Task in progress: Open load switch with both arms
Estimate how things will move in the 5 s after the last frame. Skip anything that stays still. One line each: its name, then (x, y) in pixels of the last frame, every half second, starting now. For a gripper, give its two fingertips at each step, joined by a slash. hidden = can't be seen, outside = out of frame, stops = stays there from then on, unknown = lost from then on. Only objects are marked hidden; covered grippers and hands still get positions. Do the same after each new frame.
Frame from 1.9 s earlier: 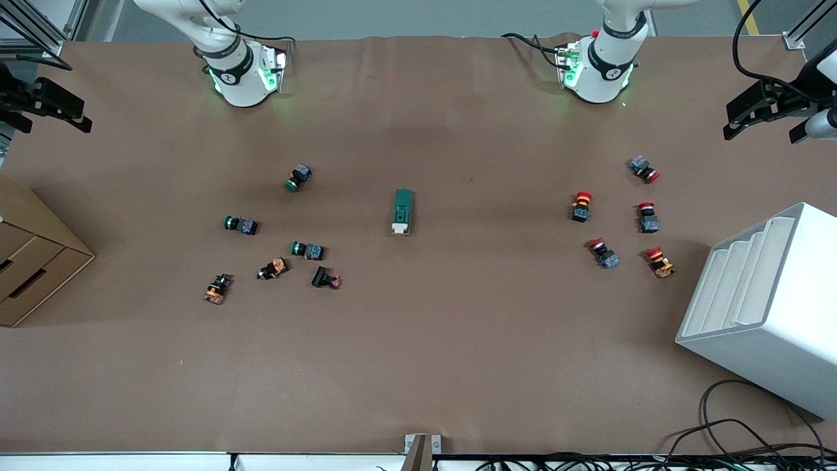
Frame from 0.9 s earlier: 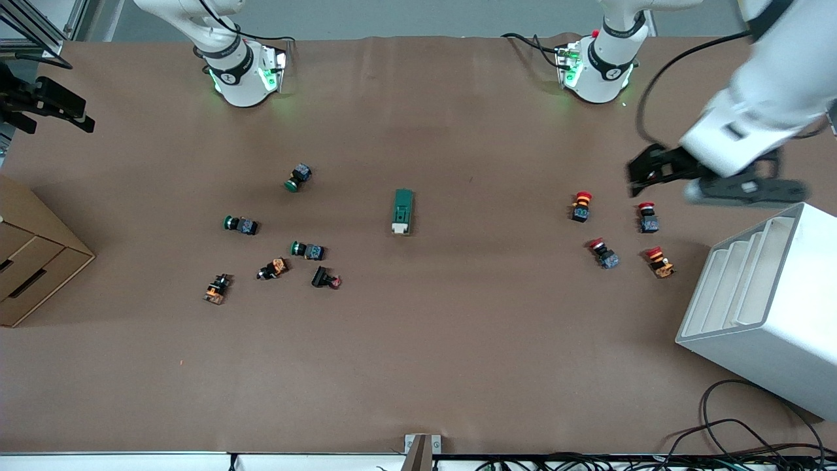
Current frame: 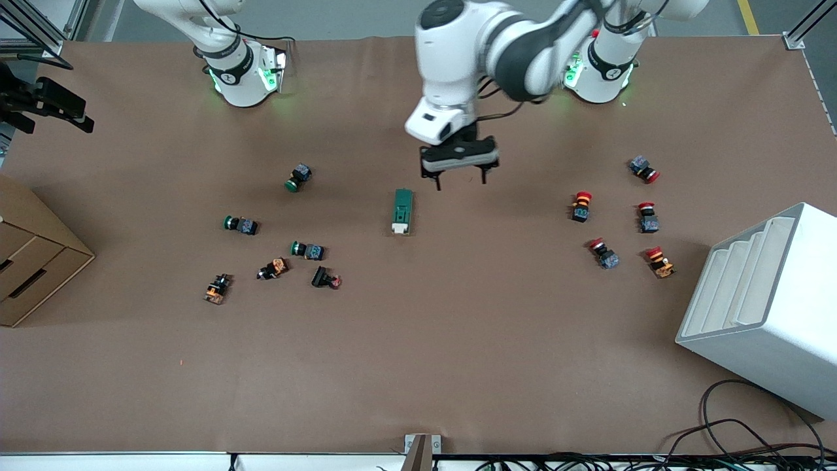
robot's left gripper: (440, 188)/(481, 182) (401, 187)/(435, 182) (387, 185)/(419, 183) (385, 189)/(417, 188) (389, 196)/(421, 197) stops
robot's right gripper: (35, 128)/(90, 128) (34, 128)/(90, 127) (41, 146)/(95, 146) (60, 194)/(111, 194) (157, 200)/(201, 215) (285, 219)/(315, 246) (353, 212)/(373, 243) (376, 213)/(385, 247) (386, 209)/(393, 242) (394, 203)/(402, 235) (394, 187)/(402, 220)

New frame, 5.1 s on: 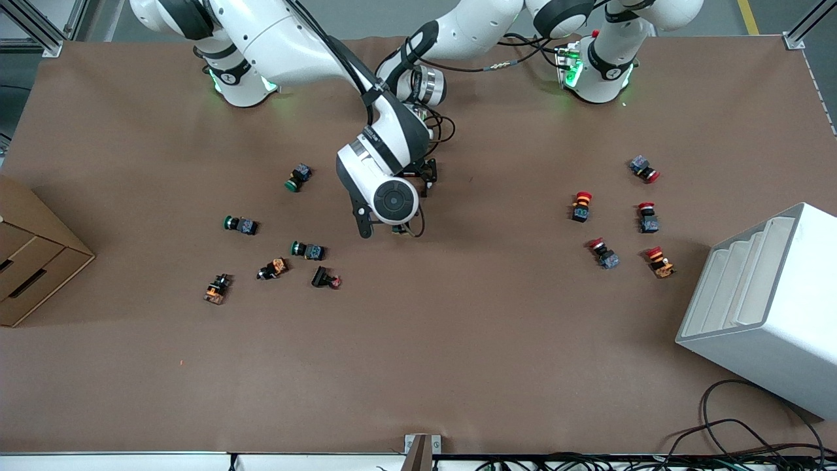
robot's left gripper: (393, 197)/(425, 197) (393, 197)/(424, 197) (393, 197)/(424, 197) (393, 197)/(424, 197) (393, 197)/(424, 197) (393, 197)/(425, 197) (393, 197)/(424, 197) (389, 189)/(420, 187) (383, 180)/(413, 171) (379, 166)/(412, 152) (401, 150)/(442, 134)
robot's right gripper: (393, 185)/(402, 218) (392, 168)/(402, 201) (395, 159)/(406, 191) (392, 160)/(403, 192) (389, 165)/(401, 196) (348, 201)/(372, 230) (242, 239)/(282, 256) (97, 248)/(146, 245) (49, 228)/(101, 225) (33, 217)/(87, 214) (36, 190)/(90, 187)

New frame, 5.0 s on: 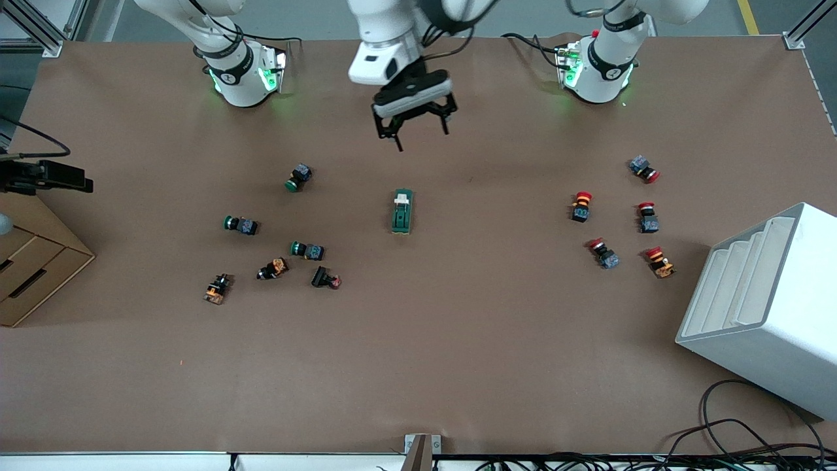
robot's left gripper: (402, 149)/(444, 134) (476, 165)/(524, 148) (559, 179)/(609, 159) (666, 161)/(724, 151) (716, 148)/(775, 142) (729, 135)/(790, 131) (729, 130)/(790, 127) (740, 122)/(802, 118) (739, 121)/(801, 117) (720, 119)/(782, 117) (706, 110)/(767, 111)
robot's right gripper: (36, 189)/(89, 186) (24, 174)/(81, 171) (31, 165)/(88, 164) (16, 146)/(75, 146) (28, 147)/(84, 147) stops

